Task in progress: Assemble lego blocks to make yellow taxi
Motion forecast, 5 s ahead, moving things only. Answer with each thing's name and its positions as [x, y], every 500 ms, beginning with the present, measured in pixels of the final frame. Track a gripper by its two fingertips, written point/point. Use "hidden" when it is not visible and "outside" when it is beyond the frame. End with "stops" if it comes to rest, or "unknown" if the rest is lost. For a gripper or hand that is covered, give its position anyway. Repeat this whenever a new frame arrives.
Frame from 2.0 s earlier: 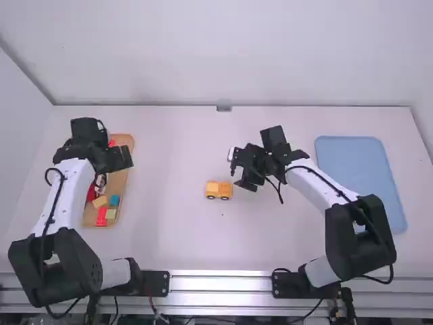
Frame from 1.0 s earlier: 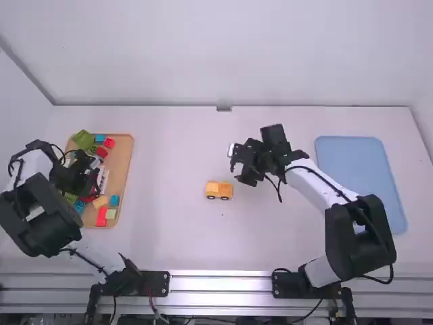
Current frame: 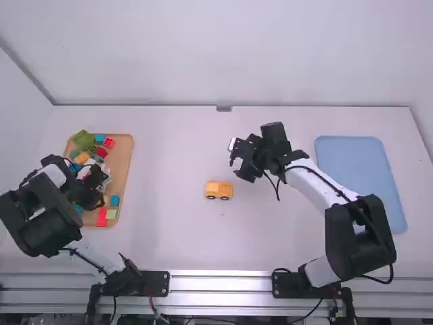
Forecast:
yellow square lego block: [100, 202] [100, 202] [100, 202] hidden hidden hidden [226, 157] [244, 177] [250, 191] stops
robot's left gripper: [96, 199]/[103, 205] [98, 201]/[103, 205] [98, 200]/[105, 205] [100, 201]/[104, 204] [91, 178]/[97, 180] [149, 149]/[153, 154] [215, 149]/[217, 157] [245, 177]/[245, 185] [247, 188]/[247, 195] [249, 179]/[249, 198] [245, 166]/[244, 191]
robot's right gripper: [235, 171]/[243, 145] [235, 171]/[243, 145] [235, 173]/[243, 147] [235, 174]/[244, 148] [235, 167]/[245, 141] [243, 158]/[261, 134] [268, 162]/[296, 146] [284, 175]/[317, 166] [287, 176]/[319, 168] [286, 176]/[319, 168] [282, 176]/[314, 165]

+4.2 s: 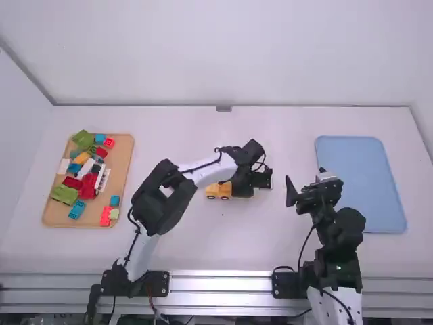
yellow square lego block: [248, 193] [247, 193] [247, 192] [247, 192] [247, 192] [247, 192] [248, 190] [246, 186] [237, 184] [229, 182] [225, 183]
robot's left gripper: [247, 186]/[247, 196] [248, 177]/[248, 202] [236, 153]/[236, 178] [210, 159]/[212, 183] [200, 162]/[204, 187] [202, 165]/[205, 189] [205, 170]/[208, 195] [209, 177]/[213, 201] [217, 176]/[218, 200] [220, 184]/[220, 198] [220, 184]/[220, 198]
robot's right gripper: [286, 176]/[319, 168] [287, 176]/[319, 168] [277, 171]/[307, 158] [250, 175]/[265, 154] [250, 193]/[254, 170] [245, 198]/[245, 183] [246, 195]/[246, 189] [242, 187]/[242, 180] [227, 185]/[226, 179] [221, 182]/[221, 175] [225, 187]/[226, 181]

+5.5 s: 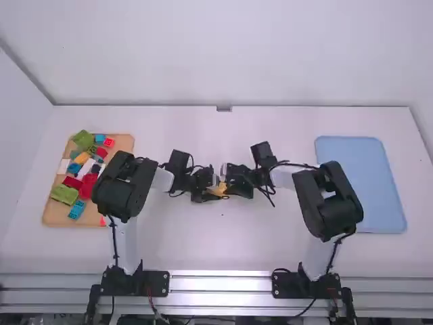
robot's left gripper: [220, 183]/[220, 197] [220, 183]/[220, 197] [220, 183]/[220, 197] [220, 183]/[220, 197] [220, 183]/[220, 197] [220, 183]/[220, 197] [220, 183]/[220, 197] [219, 178]/[220, 202] [200, 168]/[205, 193] [116, 125]/[146, 142] [45, 130]/[83, 137]
robot's right gripper: [224, 191]/[224, 184] [224, 190]/[224, 183] [223, 192]/[224, 180] [228, 178]/[228, 177] [224, 185]/[224, 185] [221, 187]/[221, 187] [223, 183]/[223, 181] [236, 172]/[244, 145] [236, 171]/[249, 148] [238, 166]/[252, 143] [235, 162]/[250, 139]

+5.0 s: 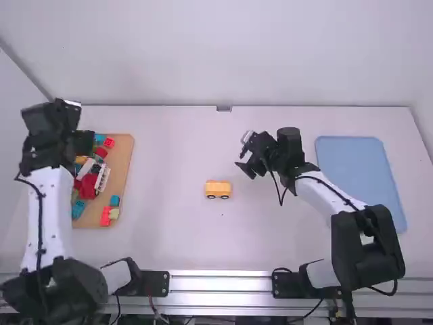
orange-yellow rounded lego block: [82, 158] [82, 158] [82, 158] [82, 158] [82, 158] [82, 158] hidden hidden [86, 156] [98, 148] [145, 162]
large green lego piece: [83, 140] [83, 140] [83, 140] [83, 140] [83, 140] [87, 140] [91, 139] [91, 139] [91, 139] [91, 139] hidden
robot's left gripper: [45, 130]/[83, 137] [34, 115]/[69, 124] [49, 137]/[72, 148] [60, 151]/[76, 159] [71, 150]/[84, 159] [74, 153]/[87, 160] [79, 157]/[90, 163] [82, 161]/[87, 164] [78, 156]/[84, 158] [84, 144]/[90, 147] [152, 166]/[154, 173]

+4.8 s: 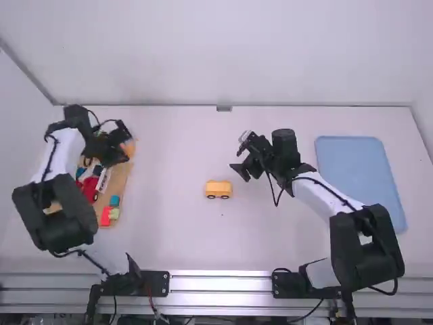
orange-yellow rounded lego block: [121, 149] [181, 181] [184, 190] [183, 190] [183, 190] [183, 189] [183, 189] [183, 188] [184, 189] [196, 178] [211, 171]
robot's left gripper: [122, 152]/[126, 158] [178, 178]/[178, 185] [182, 184]/[182, 193] [183, 177]/[184, 202] [172, 171]/[176, 196] [182, 175]/[184, 199] [184, 181]/[187, 197] [182, 185]/[183, 193] [181, 188]/[181, 195] [197, 179]/[196, 187] [206, 161]/[205, 169]
robot's right gripper: [230, 165]/[246, 144] [230, 165]/[246, 144] [229, 166]/[245, 144] [229, 166]/[245, 144] [229, 164]/[244, 142] [227, 163]/[242, 141] [227, 163]/[242, 141] [227, 162]/[242, 140] [227, 164]/[242, 141] [226, 183]/[233, 158] [222, 198]/[226, 173]

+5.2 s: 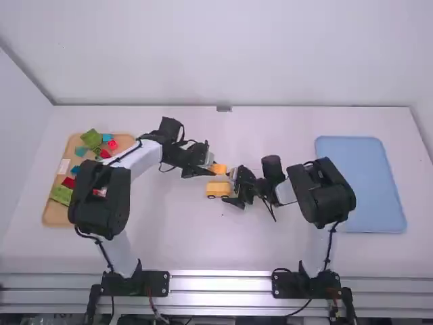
orange-yellow rounded lego block: [218, 169] [217, 180] [216, 182] [216, 183] [215, 184] stops
robot's left gripper: [216, 165]/[214, 173] [216, 177]/[216, 184] [215, 178]/[216, 185] [214, 179]/[214, 186] [213, 180]/[214, 187] [213, 184]/[214, 191] [216, 185]/[216, 192] [215, 184]/[216, 191] [216, 183]/[216, 190] [217, 184]/[217, 194] [212, 177]/[213, 192]
robot's right gripper: [223, 199]/[227, 175] [221, 197]/[224, 173] [220, 197]/[221, 176] [218, 194]/[219, 180] stops

